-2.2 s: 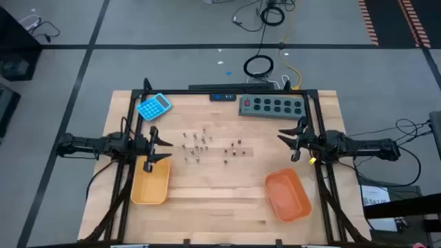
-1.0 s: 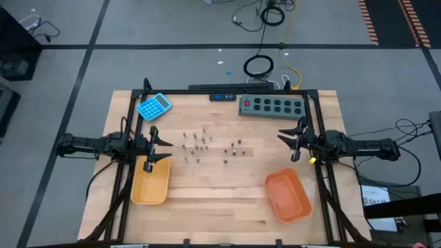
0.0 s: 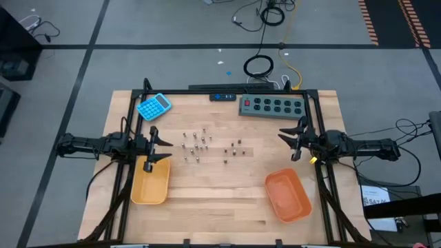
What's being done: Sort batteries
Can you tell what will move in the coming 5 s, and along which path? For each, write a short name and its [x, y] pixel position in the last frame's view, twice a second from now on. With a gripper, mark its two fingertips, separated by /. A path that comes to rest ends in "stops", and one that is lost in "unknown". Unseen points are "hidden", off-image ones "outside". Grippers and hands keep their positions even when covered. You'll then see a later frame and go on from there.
orange tray: [288, 195] [288, 195] [288, 195] [288, 195] [288, 195] [288, 195] [288, 195] [288, 195] [288, 195] [287, 192] [281, 177]
robot's left gripper: [173, 146]/[172, 155] [173, 146]/[172, 155] [171, 143]/[170, 151] [168, 135]/[167, 143] [168, 132]/[168, 141] [167, 128]/[167, 137] [171, 114]/[175, 122] [174, 107]/[179, 115] [177, 115]/[182, 124] stops
robot's right gripper: [279, 134]/[280, 130] [275, 144]/[275, 140] [272, 148]/[272, 145] [271, 145]/[271, 141] [267, 143]/[268, 139] [257, 142]/[258, 138] [248, 148]/[249, 144] [259, 158]/[259, 153] [274, 179]/[273, 173] [277, 187]/[277, 184] [273, 161]/[274, 158]

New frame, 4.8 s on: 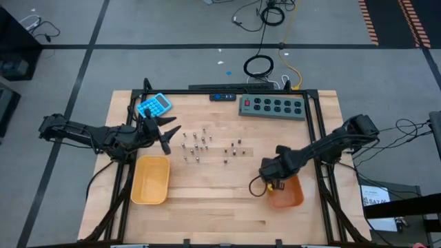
orange tray: [283, 184] [278, 167] [277, 163] stops
black and copper battery: [243, 152] [243, 152] hidden hidden hidden hidden hidden hidden hidden [276, 171] [282, 175]
robot's left gripper: [177, 117]/[181, 125] [176, 116]/[181, 124] [179, 121]/[184, 128] [181, 122]/[185, 130] [181, 124]/[185, 132] stops
robot's right gripper: [275, 170]/[275, 166] [273, 151]/[274, 147] [249, 154]/[250, 150] [248, 158]/[249, 151] [245, 155]/[246, 148] [243, 157]/[244, 150] [243, 155]/[244, 152] [253, 150]/[253, 150] [273, 158]/[275, 151] [249, 150]/[249, 140] [245, 147]/[244, 137]

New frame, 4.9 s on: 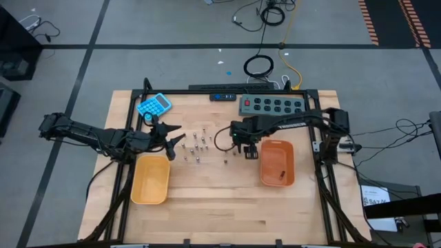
black and copper battery: hidden hidden hidden hidden hidden [274, 156] [279, 156] [283, 157] stops
black and copper battery: [234, 152] [234, 152] [234, 152] [234, 152] [234, 152] [234, 152] hidden hidden hidden hidden [274, 161]
robot's left gripper: [182, 126]/[186, 134] [182, 127]/[186, 135] [182, 127]/[186, 135] [181, 126]/[185, 134] [181, 126]/[185, 133] [183, 127]/[187, 135] [185, 130]/[189, 138] [184, 130]/[188, 138] [184, 130]/[188, 138] [188, 140]/[190, 149] [188, 142]/[190, 150]
robot's right gripper: [246, 148]/[245, 138] [241, 146]/[240, 136] [239, 144]/[239, 138] [244, 136]/[244, 135] [270, 150]/[270, 145] [242, 155]/[243, 145] [235, 157]/[236, 147] [233, 158]/[234, 150] [236, 154]/[237, 153] [269, 154]/[270, 152] [265, 152]/[268, 143]

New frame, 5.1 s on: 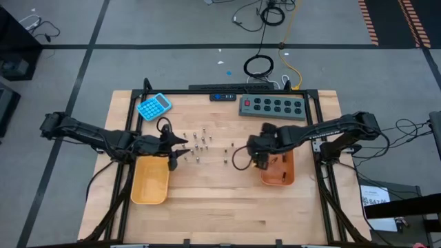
yellow tray: [150, 180] [150, 180] [150, 180] [150, 180] [150, 180] [150, 180] [150, 180] [150, 180] [150, 180] [151, 175] [153, 167]
robot's left gripper: [189, 141]/[191, 150] [183, 141]/[185, 149] [180, 138]/[183, 145] [180, 143]/[182, 150] [183, 142]/[185, 150] [184, 143]/[185, 146] [180, 141]/[181, 143] [164, 165]/[165, 167] [157, 167]/[159, 173] [156, 164]/[158, 170] [157, 150]/[159, 156]
robot's right gripper: [255, 151]/[257, 143] [235, 148]/[236, 141] [234, 144]/[235, 137] stops

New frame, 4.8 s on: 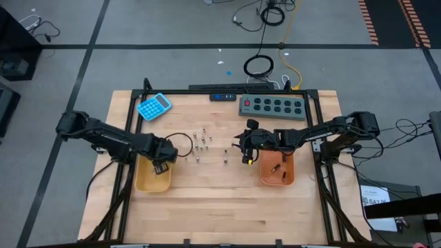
yellow tray: [153, 169] [154, 165] [154, 164] [154, 164] [154, 164] [154, 164] [154, 164] [156, 164] [159, 163] stops
silver battery: [185, 158] [185, 158] hidden hidden hidden hidden hidden hidden [159, 179] [163, 182] [163, 182]
robot's left gripper: [158, 152]/[160, 157] [165, 149]/[168, 154] [185, 153]/[186, 159] [183, 154]/[186, 165] [185, 153]/[187, 162] [184, 161]/[184, 162] [159, 165]/[160, 166] [165, 161]/[167, 169] [168, 153]/[171, 160] [186, 148]/[188, 155] [190, 147]/[192, 155]

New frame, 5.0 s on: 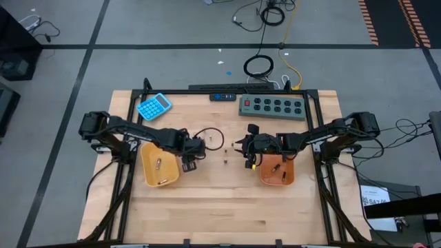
robot's left gripper: [190, 147]/[192, 155] [192, 147]/[194, 154] [193, 147]/[194, 153] [192, 150]/[193, 153] [182, 148]/[182, 151] [162, 148]/[166, 159] [183, 131]/[185, 140] [192, 129]/[192, 136] [194, 132]/[194, 139] [195, 135]/[195, 141] [194, 135]/[194, 137]

